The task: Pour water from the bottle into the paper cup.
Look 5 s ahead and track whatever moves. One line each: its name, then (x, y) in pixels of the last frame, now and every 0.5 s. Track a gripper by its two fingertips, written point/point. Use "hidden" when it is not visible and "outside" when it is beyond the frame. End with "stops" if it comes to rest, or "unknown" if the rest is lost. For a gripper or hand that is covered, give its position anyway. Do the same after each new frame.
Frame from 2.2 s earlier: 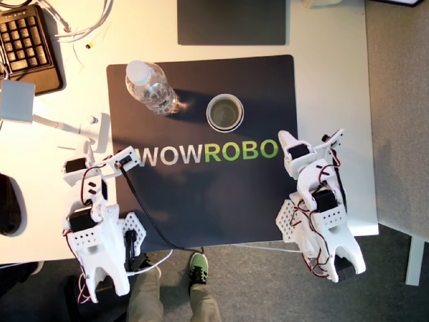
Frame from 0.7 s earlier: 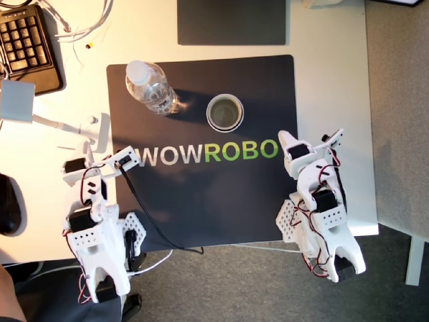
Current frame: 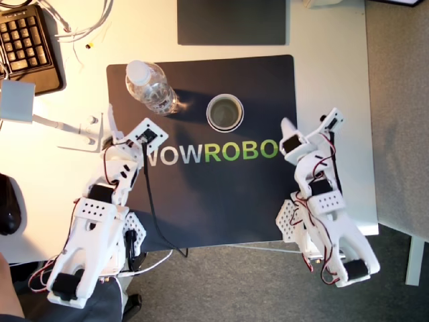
clear plastic water bottle: (153, 89) (153, 89) (153, 89) (155, 85) (173, 73) (183, 71) (174, 80) (160, 92) (144, 96) (139, 83) (139, 85)
dark paper cup: (225, 113) (225, 113) (225, 113) (225, 113) (225, 113) (225, 113) (224, 112) (223, 111) (219, 109) (218, 105) (232, 102)
left gripper: (110, 104)/(117, 115) (102, 110)/(163, 120) (107, 106)/(172, 112) (121, 86)/(184, 93) (153, 73)/(186, 82) (167, 64)/(187, 83) (160, 70)/(173, 90) (148, 80)/(156, 97) (133, 83)/(141, 99) (125, 70)/(134, 89) (129, 72)/(136, 90)
right gripper: (283, 119)/(286, 119) (277, 110)/(281, 108) (256, 111)/(262, 107) (245, 119)/(250, 115) (235, 130)/(240, 126) (223, 133)/(242, 118) (214, 128)/(239, 108) (207, 123)/(235, 100) (201, 124)/(231, 99) (199, 117)/(230, 93) (212, 112)/(245, 91)

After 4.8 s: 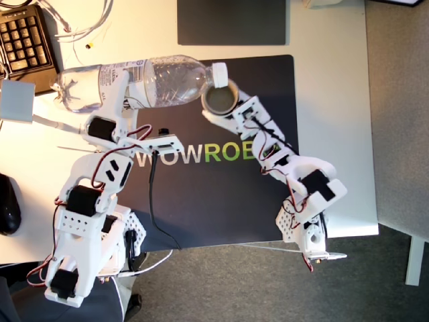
clear plastic water bottle: (139, 83) (139, 89) (147, 90) (145, 87) (140, 83) (140, 82) (140, 82) (140, 83) (138, 83) stops
dark paper cup: (222, 99) (247, 105) (233, 128) (225, 126) (231, 113) (227, 114) (219, 119) (217, 116) (218, 114) stops
left gripper: (125, 70)/(134, 89) (136, 74)/(138, 93) (147, 76)/(143, 95) (145, 73)/(141, 92) (144, 68)/(140, 89) (146, 69)/(141, 90) (147, 70)/(142, 91) (146, 70)/(142, 91) (145, 70)/(140, 91) stops
right gripper: (202, 111)/(234, 88) (226, 114)/(261, 95) (213, 140)/(245, 114) (206, 139)/(238, 112) (211, 126)/(243, 101) (206, 128)/(239, 102) (199, 133)/(231, 105) (197, 130)/(229, 102) (198, 127)/(230, 100) stops

